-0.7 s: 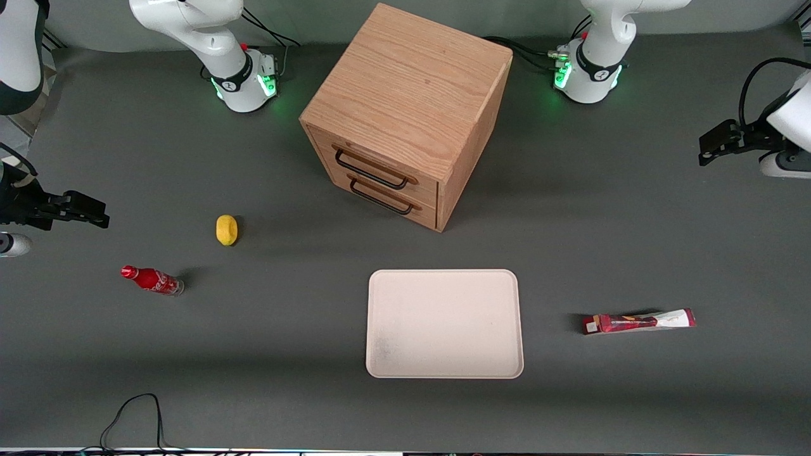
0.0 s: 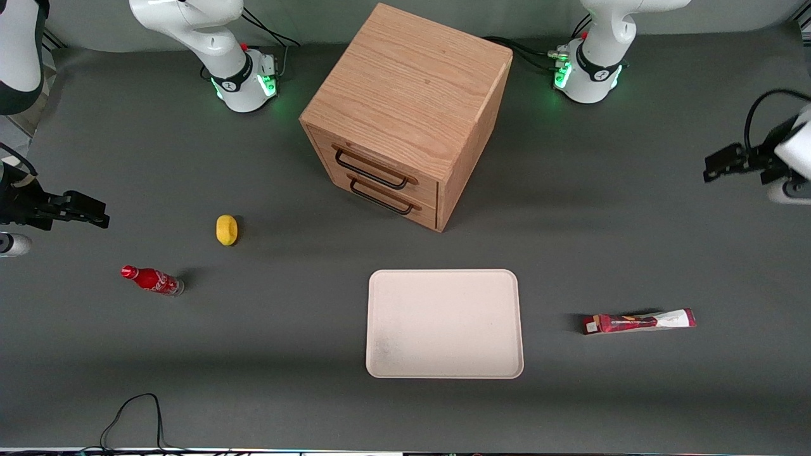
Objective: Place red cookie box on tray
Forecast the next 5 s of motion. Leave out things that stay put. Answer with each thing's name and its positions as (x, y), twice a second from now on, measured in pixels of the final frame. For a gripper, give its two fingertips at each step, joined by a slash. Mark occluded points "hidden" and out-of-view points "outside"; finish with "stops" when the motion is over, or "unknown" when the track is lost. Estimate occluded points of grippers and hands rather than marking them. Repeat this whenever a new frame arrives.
red cookie box: (639, 322) (639, 322) (639, 322) (639, 322) (639, 322) (640, 327) (637, 327) (602, 318) (539, 310) (517, 317) (509, 320)
right gripper: (706, 180)/(706, 160) (704, 228)/(702, 210) (691, 268)/(688, 248) (670, 302)/(667, 279) (650, 334)/(646, 308) (648, 335)/(645, 316) (646, 332)/(640, 317) (612, 321)/(602, 309) (548, 312)/(533, 306) (526, 318)/(509, 316) (520, 321)/(498, 319)

